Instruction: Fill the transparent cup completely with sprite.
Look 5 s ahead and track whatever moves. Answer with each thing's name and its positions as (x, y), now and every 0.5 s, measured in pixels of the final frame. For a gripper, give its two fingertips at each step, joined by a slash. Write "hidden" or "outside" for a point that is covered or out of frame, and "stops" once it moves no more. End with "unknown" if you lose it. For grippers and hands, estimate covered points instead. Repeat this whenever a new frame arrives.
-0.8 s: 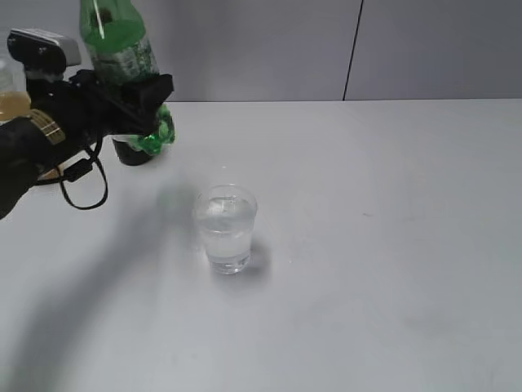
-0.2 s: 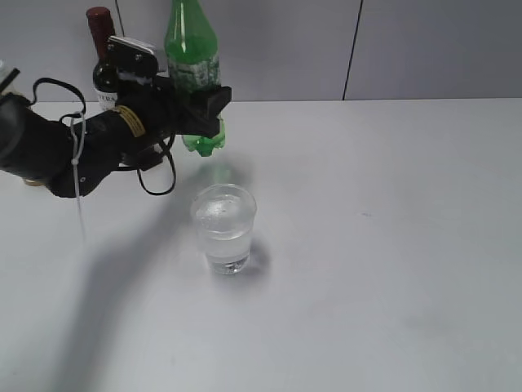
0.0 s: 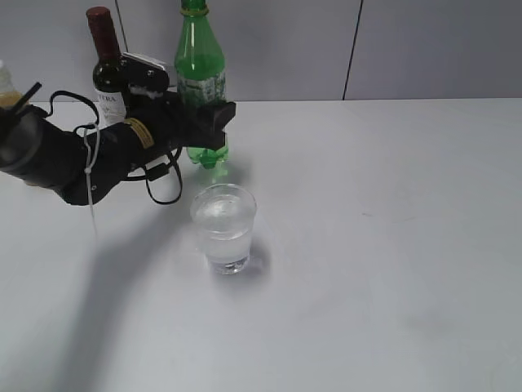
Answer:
green Sprite bottle: (202, 90) (204, 101) (205, 107) stops
robot's left gripper: (212, 97)/(234, 108) (214, 115)/(235, 125) (210, 108)/(243, 125) (186, 109)/(221, 126) (131, 121)/(168, 138) (41, 118)/(85, 135) outside/(18, 138) outside outside outside outside

